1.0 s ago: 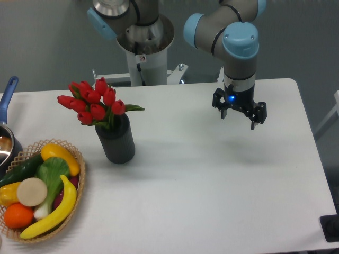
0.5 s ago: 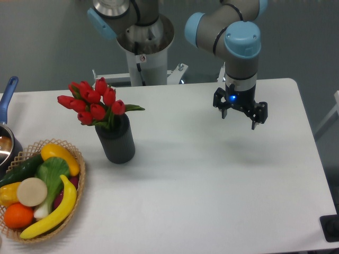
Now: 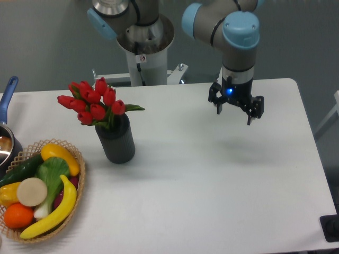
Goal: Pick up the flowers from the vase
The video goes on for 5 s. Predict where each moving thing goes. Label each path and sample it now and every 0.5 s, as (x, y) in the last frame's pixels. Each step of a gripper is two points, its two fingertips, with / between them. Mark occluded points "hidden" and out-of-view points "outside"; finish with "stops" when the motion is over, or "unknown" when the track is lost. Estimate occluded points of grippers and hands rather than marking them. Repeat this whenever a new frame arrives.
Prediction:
red tulip bouquet: (99, 106) (99, 106) (99, 106) (99, 106) (99, 106) (99, 106) (99, 106) (99, 106) (98, 108) (97, 109) (100, 99)
gripper: (249, 123)/(221, 113) (232, 98)/(204, 85) (202, 90)/(173, 79) (176, 100)/(148, 86) (149, 104)/(122, 85) (141, 106)/(117, 87) (131, 107)/(107, 87) (124, 117)/(102, 95) (118, 126)/(98, 103) (104, 118)/(104, 118) (105, 110)/(105, 110)

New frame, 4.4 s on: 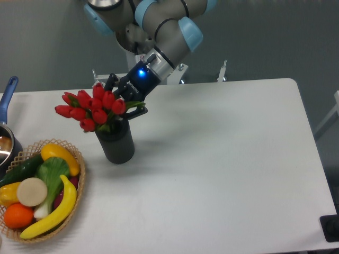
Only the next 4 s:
red tulip bouquet: (97, 110) (100, 100) (103, 91) (116, 73) (135, 56) (193, 74) (240, 124) (245, 145) (242, 146)
gripper: (103, 119)/(103, 119) (106, 112)/(106, 112) (108, 98)/(108, 98) (120, 83)/(120, 83) (135, 69)/(135, 69) (204, 89)/(204, 89) (247, 124)/(247, 124) (252, 136)/(252, 136) (250, 134)/(250, 134)

